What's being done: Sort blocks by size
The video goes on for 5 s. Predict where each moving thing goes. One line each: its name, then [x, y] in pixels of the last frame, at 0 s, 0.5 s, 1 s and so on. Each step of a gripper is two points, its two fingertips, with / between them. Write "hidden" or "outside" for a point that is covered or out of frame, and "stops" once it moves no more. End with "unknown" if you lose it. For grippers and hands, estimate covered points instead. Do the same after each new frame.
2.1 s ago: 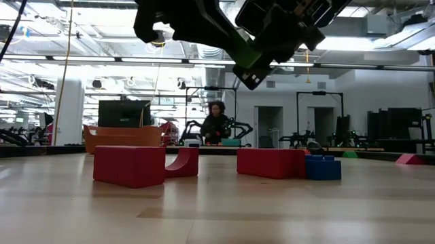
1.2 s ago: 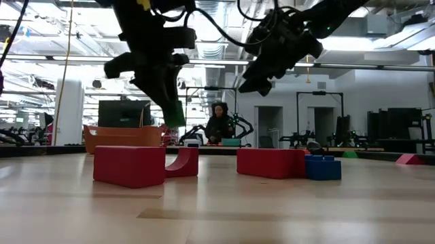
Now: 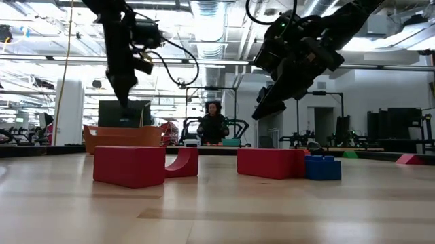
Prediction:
robot's left gripper: [122, 101]/[124, 106] [69, 68]/[63, 62] outside outside outside outside outside outside outside outside outside
robot's right gripper: [263, 105]/[253, 118] [260, 119]/[252, 124] [245, 101]/[242, 103] [245, 73]/[244, 76] stops

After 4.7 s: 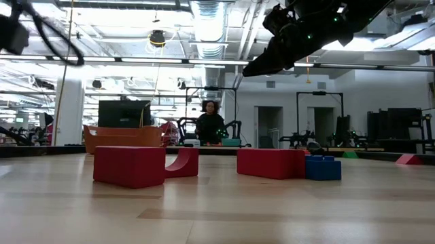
dark blue block: hidden [24, 18] [68, 37] [98, 54] [107, 77] [115, 113] hidden hidden hidden hidden hidden
robot's left gripper: outside [9, 38]/outside [92, 48]/[98, 43] [96, 60]/[103, 61] [106, 78]/[111, 81] [114, 109]/[115, 115] [108, 132]/[110, 136] [120, 112]/[125, 117] [157, 96]/[162, 100] [162, 93]/[165, 97] [162, 93]/[165, 97]
robot's right gripper: [243, 70]/[242, 73] [244, 71]/[243, 74] [242, 62]/[240, 66] [249, 66]/[246, 72] [254, 72]/[250, 77] [257, 75]/[252, 80] [259, 79]/[254, 83] [258, 80]/[257, 84] [253, 124]/[257, 124] [251, 152]/[257, 151] [253, 161]/[258, 160]

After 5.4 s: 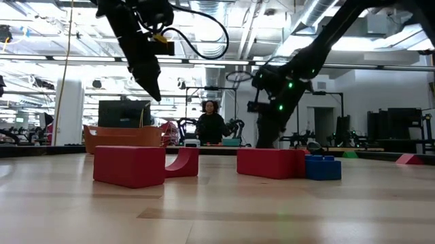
flat wooden block: hidden [232, 103] [218, 77] [139, 55] [43, 33] hidden hidden hidden hidden hidden hidden
flat red block: [298, 155] [298, 155] [298, 155] [298, 155] [298, 155] [298, 155] [298, 155] [298, 155] [298, 155] hidden [290, 139]
robot's left gripper: [157, 95]/[159, 100] [191, 93]/[183, 102] [206, 68]/[198, 81] [210, 57]/[208, 62] [122, 20]/[116, 12] outside outside [113, 59]/[110, 60] [111, 66]/[109, 67] [109, 68]/[106, 69] [114, 64]/[112, 66]
robot's right gripper: [254, 150]/[256, 149] [235, 96]/[233, 101] [221, 77]/[219, 84] [217, 59]/[213, 70] [243, 78]/[235, 93] [254, 96]/[248, 108] [281, 87]/[282, 89] [300, 137]/[299, 134] [302, 149]/[298, 146] [305, 157]/[302, 154] [308, 153]/[305, 151]

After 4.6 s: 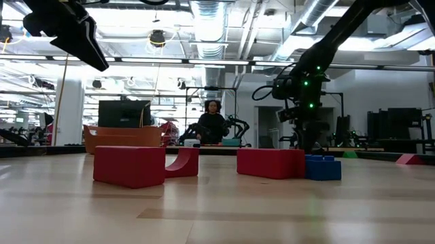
flat red block: hidden [290, 139] [242, 98] [228, 81] [223, 79] [219, 79] hidden hidden hidden hidden hidden
robot's left gripper: [109, 68]/[107, 69] [123, 59]/[120, 60] [168, 68]/[164, 76] [209, 73]/[203, 85] [225, 68]/[221, 77] [183, 63]/[178, 61] outside outside outside [134, 9]/[139, 1] outside
robot's right gripper: [306, 156]/[303, 154] [303, 145]/[301, 144] [250, 101]/[242, 105] [240, 85]/[233, 91] [235, 81]/[227, 88] [249, 92]/[239, 104] [250, 109]/[247, 116] [260, 104]/[251, 112] [280, 102]/[259, 106] [236, 66]/[215, 75] [200, 138]/[185, 132]

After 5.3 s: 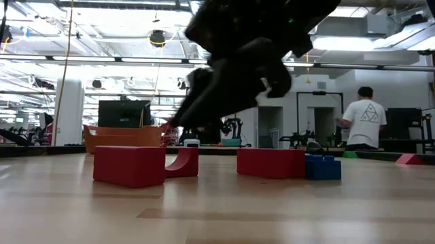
red arch block: [172, 163] [172, 163] [168, 163] [188, 108] [215, 72] [220, 47] [217, 41] [218, 41] hidden hidden hidden
robot's left gripper: outside outside outside [172, 14]/[170, 19] [186, 35]/[184, 49] [196, 48]/[192, 60] [215, 43]/[208, 58] [228, 45]/[224, 55] outside outside outside
robot's right gripper: [185, 129]/[172, 127] [189, 162]/[175, 156] [185, 170]/[177, 165] [198, 114]/[193, 116] [225, 77]/[218, 85] [229, 50]/[220, 61] [223, 39]/[214, 52] [225, 37]/[213, 55] [269, 45]/[256, 62] [282, 100]/[270, 113] [308, 119]/[288, 121]

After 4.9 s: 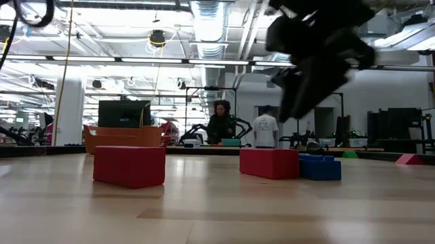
large red rectangular block: [129, 166] [129, 166] [129, 166] [125, 155] [119, 137] [112, 119] [20, 40] hidden hidden hidden hidden
robot's left gripper: outside [56, 70]/[30, 51] [164, 104]/[131, 98] [151, 137]/[105, 145] [135, 159]/[92, 169] [125, 150]/[101, 153] outside outside outside [174, 119]/[171, 109] [245, 122]/[248, 121]
robot's right gripper: [292, 119]/[278, 122] [318, 115]/[295, 118] [371, 137]/[345, 134] outside/[384, 122] outside/[384, 119] outside/[385, 119] outside/[396, 124] [432, 121]/[390, 112] outside/[384, 75] [376, 113]/[348, 110] [389, 109]/[355, 106]

